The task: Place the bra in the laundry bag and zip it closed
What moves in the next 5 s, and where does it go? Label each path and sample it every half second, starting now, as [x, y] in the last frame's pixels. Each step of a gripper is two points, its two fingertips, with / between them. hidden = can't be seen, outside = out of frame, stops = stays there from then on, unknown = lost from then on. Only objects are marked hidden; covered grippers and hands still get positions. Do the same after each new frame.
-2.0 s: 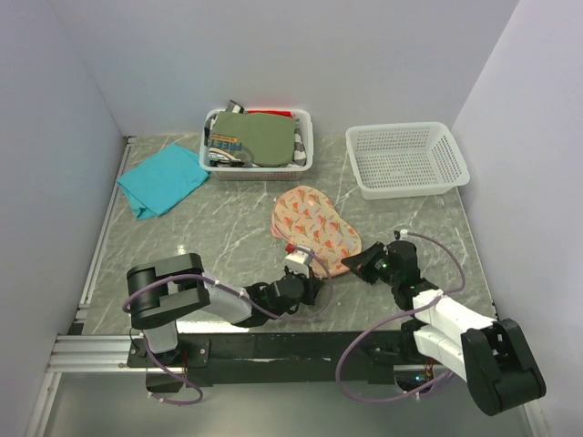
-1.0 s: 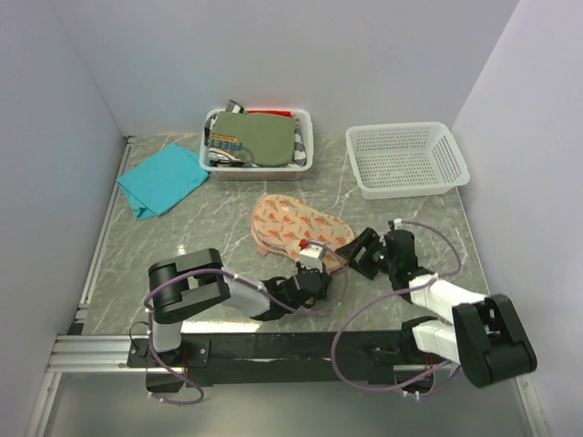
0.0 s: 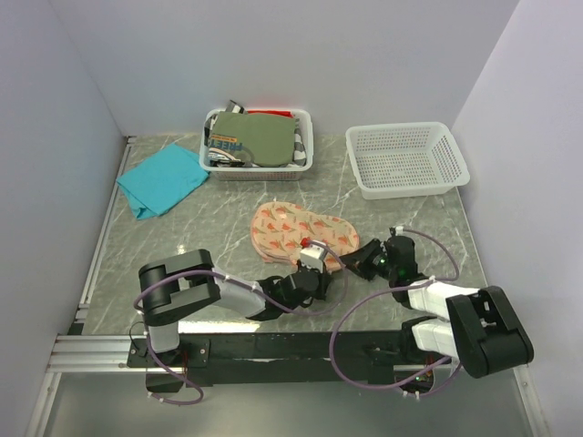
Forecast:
robot's left gripper: [332, 277]/[332, 277] [315, 274]/[315, 274] [306, 271]/[306, 271] [321, 272]/[321, 272] [340, 275]/[340, 275] [332, 277]/[332, 277] [308, 278]/[308, 278] [293, 281]/[293, 281] [312, 276]/[312, 276] [323, 281]/[323, 281] [329, 282]/[329, 282]
robot's right gripper: [340, 258]/[341, 259] [343, 257]/[344, 257] [339, 250]/[343, 253] [339, 251]/[350, 264] [340, 249]/[347, 261] [340, 254]/[341, 254] [337, 250]/[338, 250] [333, 240]/[337, 246] [340, 243]/[351, 257] [334, 247]/[344, 261] [328, 251]/[331, 256]

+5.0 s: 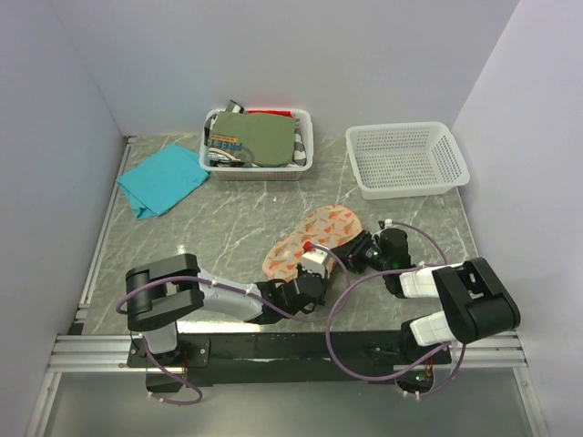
peach floral laundry bag: [312, 242] [307, 243] [306, 239] [304, 234] [306, 232] [308, 233] [310, 232] [311, 230] [308, 228] stops
robot's left gripper: [329, 282]/[329, 282] [316, 280]/[316, 280] [308, 281]/[308, 281] [295, 282]/[295, 282] [315, 281]/[315, 281] [324, 277]/[324, 277] [314, 281]/[314, 281] [299, 281]/[299, 281] [299, 284]/[299, 284] [318, 278]/[318, 278] [325, 281]/[325, 281]
robot's right gripper: [328, 251]/[330, 255] [328, 246]/[329, 247] [329, 243]/[329, 243] [325, 235]/[326, 237] [324, 247]/[334, 259] [320, 252]/[322, 255] [321, 250]/[322, 251] [320, 248]/[321, 248] [319, 234]/[331, 245] [327, 256]/[338, 269] [326, 252]/[328, 254]

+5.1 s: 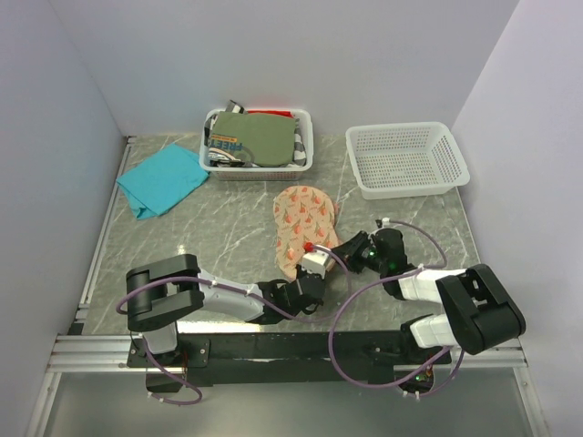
robot's left gripper: [326, 281]/[326, 281] [313, 279]/[313, 279] [299, 280]/[299, 280] [308, 281]/[308, 281] [326, 274]/[326, 274] [323, 274]/[323, 274] [308, 276]/[308, 276] [301, 276]/[301, 276] [320, 276]/[320, 276] [324, 271]/[324, 271] [329, 272]/[329, 272]
robot's right gripper: [327, 252]/[328, 253] [326, 246]/[326, 247] [321, 246]/[322, 247] [321, 246]/[332, 257] [322, 251]/[329, 259] [325, 250]/[326, 250] [329, 248]/[329, 249] [326, 243]/[330, 247] [335, 242]/[348, 255] [338, 243]/[351, 257] [327, 246]/[333, 254]

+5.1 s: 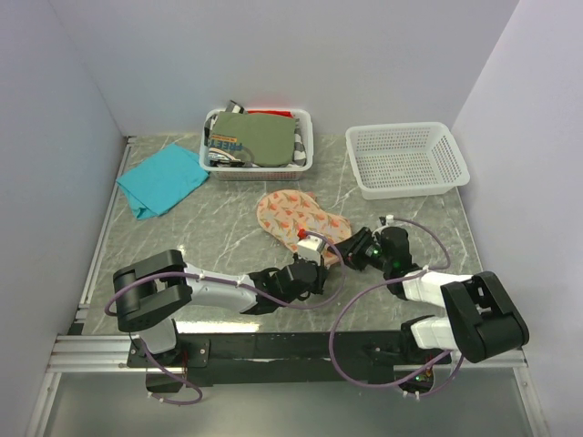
robot's left gripper: [329, 272]/[329, 272] [321, 271]/[321, 271] [289, 280]/[289, 280] [291, 274]/[293, 275] [313, 280]/[325, 286] [319, 274]/[331, 279] [322, 268]/[329, 269] [327, 266]/[332, 267] [326, 268]/[326, 268] [313, 271]/[313, 271] [304, 272]/[307, 272]

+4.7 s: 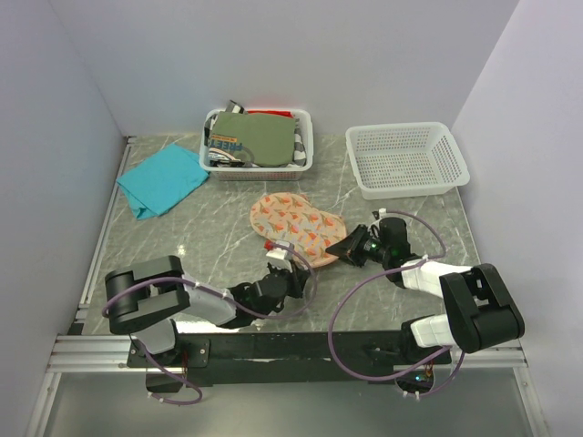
peach floral laundry bag: [299, 229] [301, 232] [300, 241] [298, 249] [298, 249] [298, 249] [299, 249] [298, 251] [296, 254] stops
robot's left gripper: [309, 271]/[309, 271] [291, 273]/[309, 277] [258, 253]/[286, 251] [250, 256]/[278, 253] [255, 258]/[282, 255] [264, 255]/[286, 255] [276, 259]/[295, 260] [271, 254]/[290, 253] [265, 241]/[283, 238] [260, 237]/[280, 235] [243, 238]/[267, 235]
robot's right gripper: [328, 249]/[329, 250] [326, 252]/[327, 252] [328, 261]/[329, 262] [319, 275]/[335, 285] [352, 248]/[369, 259] [341, 219]/[357, 223] [332, 233]/[344, 237] [330, 247]/[331, 248] [316, 275]/[318, 275] [318, 270]/[327, 271] [331, 252]/[344, 253]

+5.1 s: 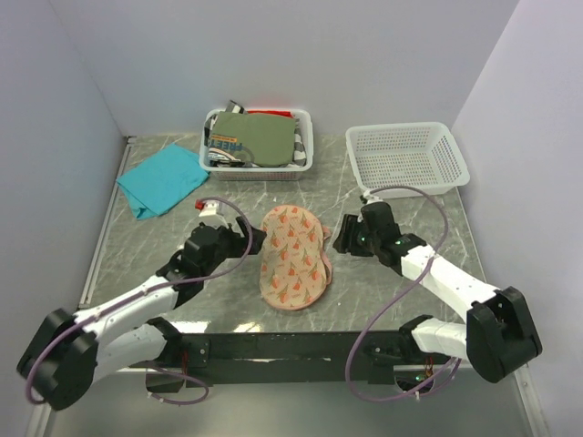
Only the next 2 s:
robot's left gripper: [240, 234]/[264, 233] [184, 190]/[213, 186] [170, 199]/[199, 194] [149, 217]/[176, 204] [149, 216]/[175, 201]
robot's right gripper: [335, 245]/[350, 247] [369, 203]/[397, 209] [389, 202]/[419, 209] [400, 208]/[429, 219] [402, 210]/[431, 221]

